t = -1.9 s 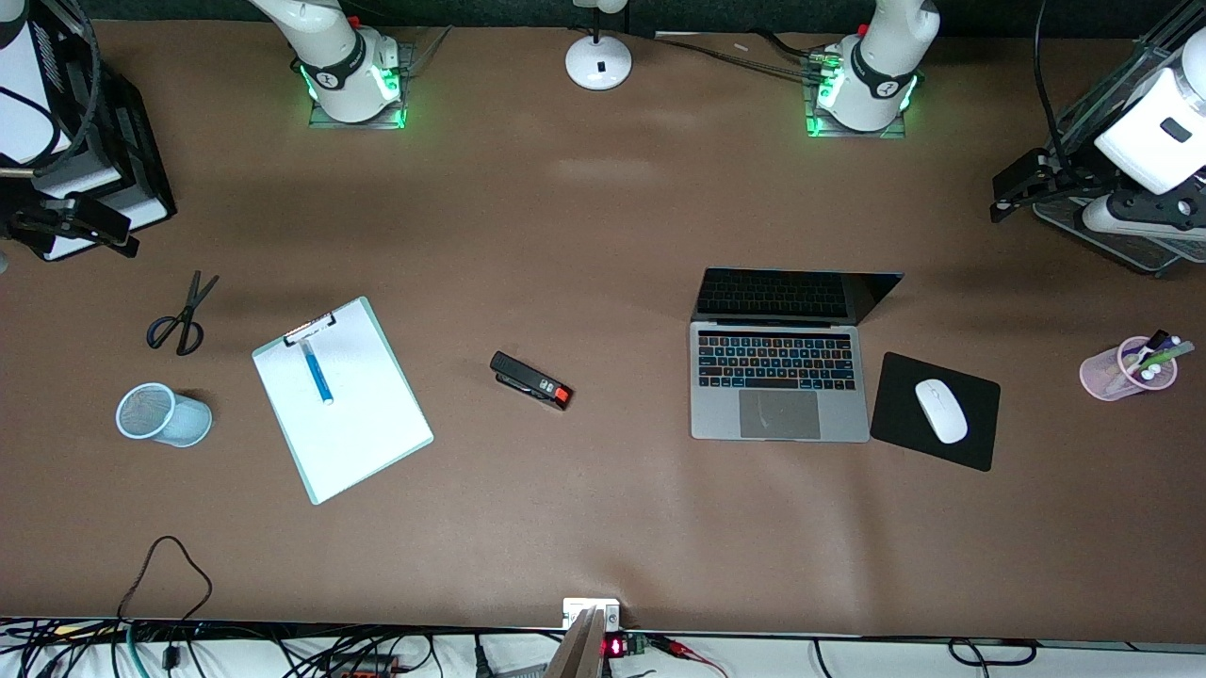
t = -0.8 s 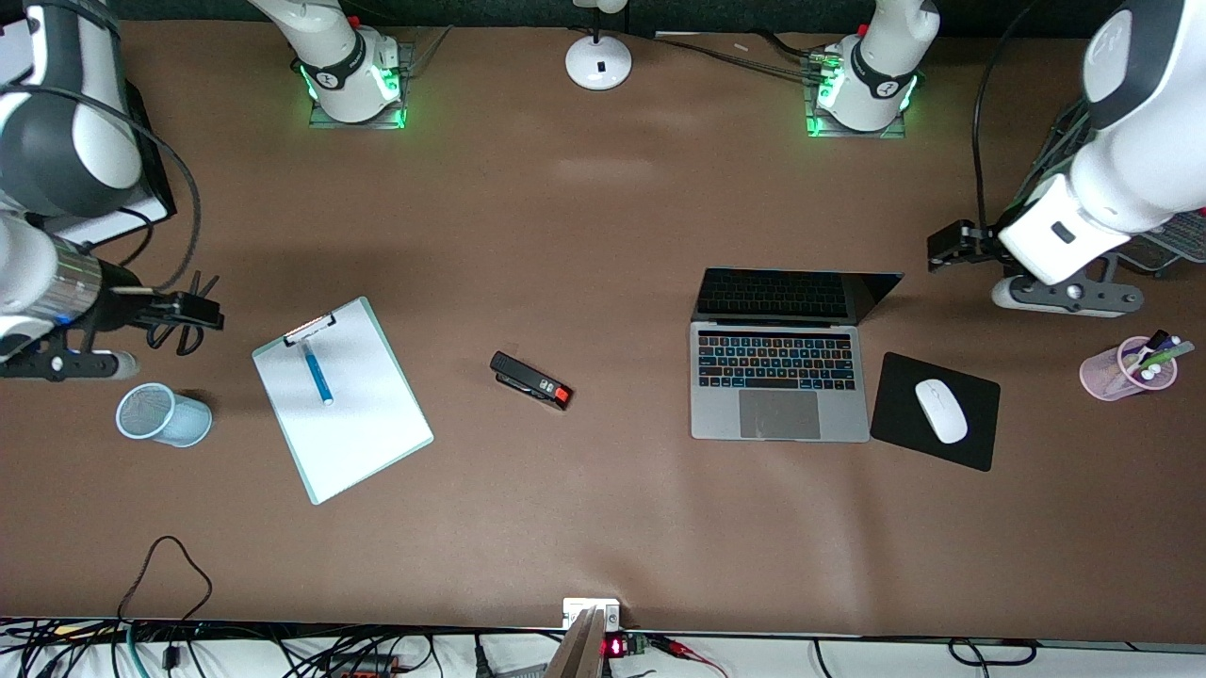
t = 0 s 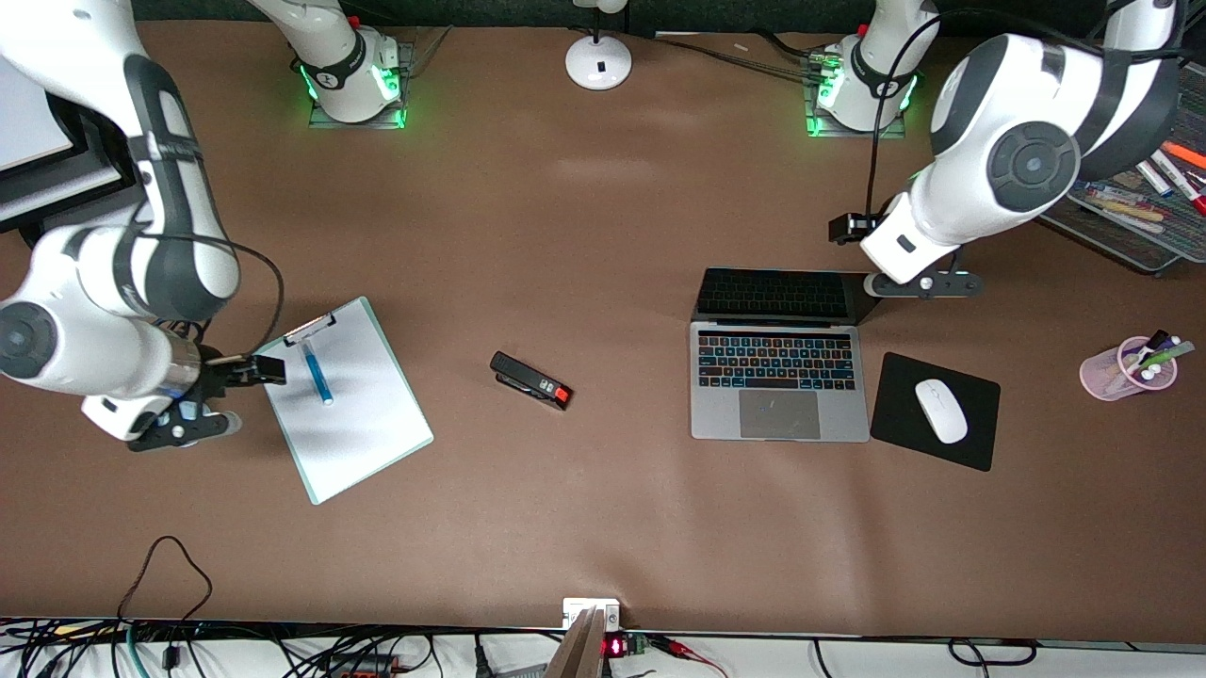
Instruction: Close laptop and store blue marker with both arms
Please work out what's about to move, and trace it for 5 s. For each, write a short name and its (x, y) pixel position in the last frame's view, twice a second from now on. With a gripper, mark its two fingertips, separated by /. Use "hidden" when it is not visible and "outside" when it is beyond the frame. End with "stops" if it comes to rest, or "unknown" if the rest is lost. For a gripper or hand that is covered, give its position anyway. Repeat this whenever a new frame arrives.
silver laptop: (782, 354) (782, 354) (782, 354) (782, 356) (782, 363) (781, 375) stops
blue marker: (317, 371) (317, 371) (317, 371) (317, 371) (317, 371) (317, 371) (315, 371) (312, 370) (310, 369) (294, 368) (265, 361)
robot's left gripper: (840, 238)/(903, 238) (811, 241)/(869, 243) (801, 248)/(857, 250) (792, 267)/(848, 270) (788, 284)/(842, 286) (779, 310)/(832, 312) (776, 333)/(828, 335) (772, 357)/(821, 358) (768, 372)/(816, 372) (764, 380)/(811, 379) (768, 386)/(814, 385)
robot's right gripper: (226, 391)/(282, 379) (274, 402)/(325, 383) (281, 407)/(329, 390) (288, 408)/(332, 387) (298, 405)/(334, 388) (304, 403)/(333, 388) (311, 400)/(329, 391) (324, 398)/(335, 393) (322, 399)/(331, 395) (303, 407)/(312, 403) (267, 405)/(277, 401)

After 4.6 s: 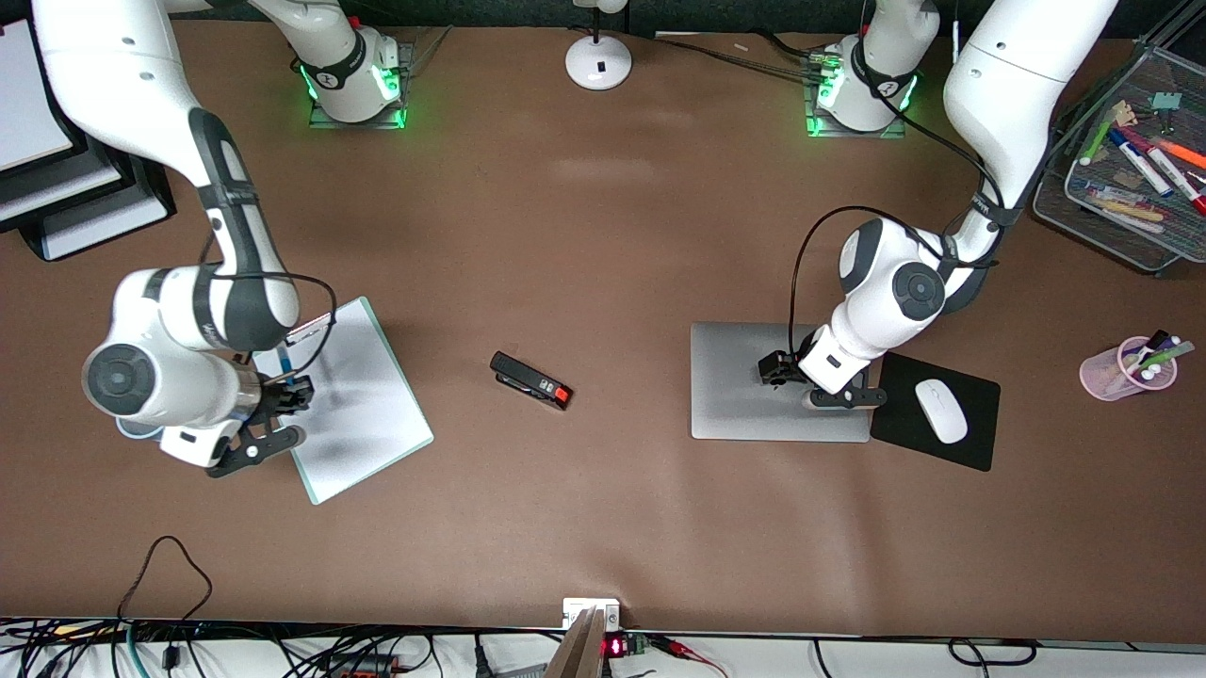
blue marker: (288, 367) (254, 360) (205, 366) (173, 410) (155, 422) (158, 403) (155, 400) (152, 396) (149, 394) (152, 398) (160, 411)
robot's left gripper: (764, 380)/(810, 379) (773, 391)/(820, 389) (847, 388)/(900, 382) (903, 358)/(963, 350) (968, 302)/(1040, 292) (1010, 238)/(1092, 232) (1015, 193)/(1096, 188) (1024, 202)/(1105, 202) (1023, 201)/(1106, 204) (1011, 200)/(1094, 206) (998, 194)/(1081, 204)
robot's right gripper: (292, 408)/(302, 404) (262, 403)/(273, 398) (213, 406)/(223, 400) (173, 434)/(183, 425) (169, 437)/(175, 425) (177, 411)/(180, 399) (178, 391)/(180, 381) (168, 383)/(170, 372) (165, 386)/(167, 376) (167, 390)/(169, 380) (158, 395)/(161, 379)

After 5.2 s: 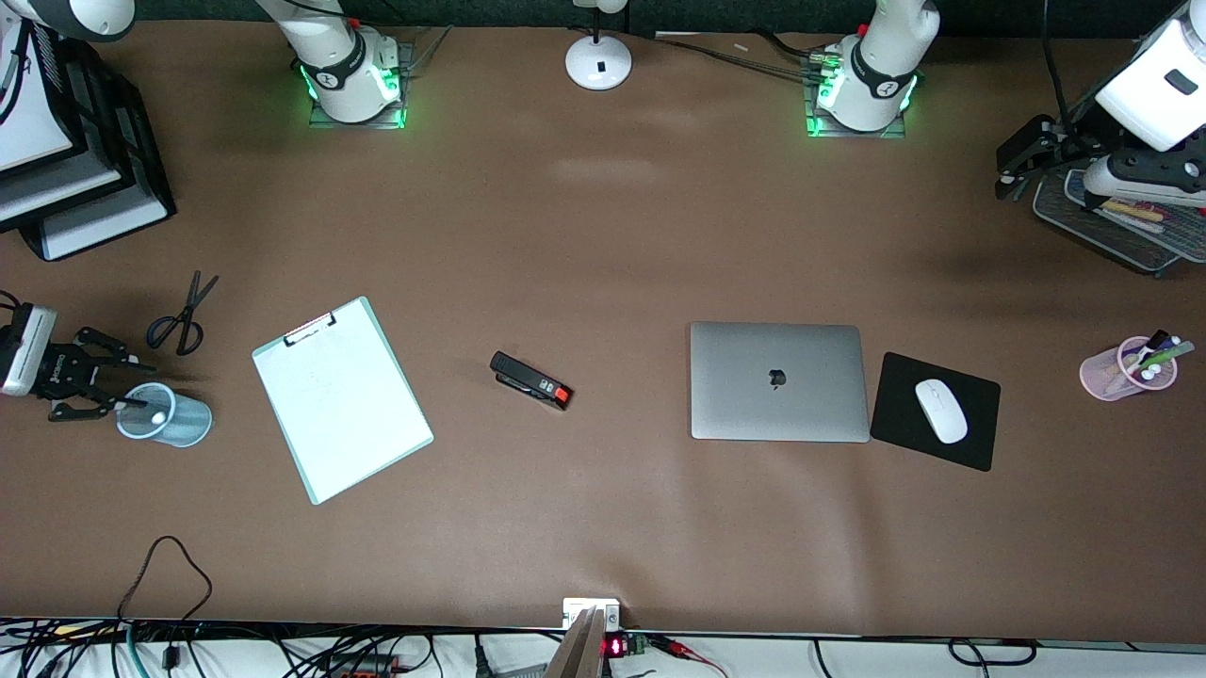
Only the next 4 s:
robot's left gripper: (999, 193)/(1083, 203) (996, 203)/(1082, 214) (1003, 208)/(1088, 218) (984, 214)/(1065, 225) (979, 216)/(1058, 227) (984, 208)/(1064, 219) stops
robot's right gripper: (150, 403)/(158, 373) (102, 415)/(127, 356) (119, 390)/(151, 329) (152, 367)/(192, 315) (165, 330)/(224, 309) (110, 267)/(178, 265) (57, 258)/(131, 262) (50, 241)/(125, 245) (42, 234)/(118, 237)

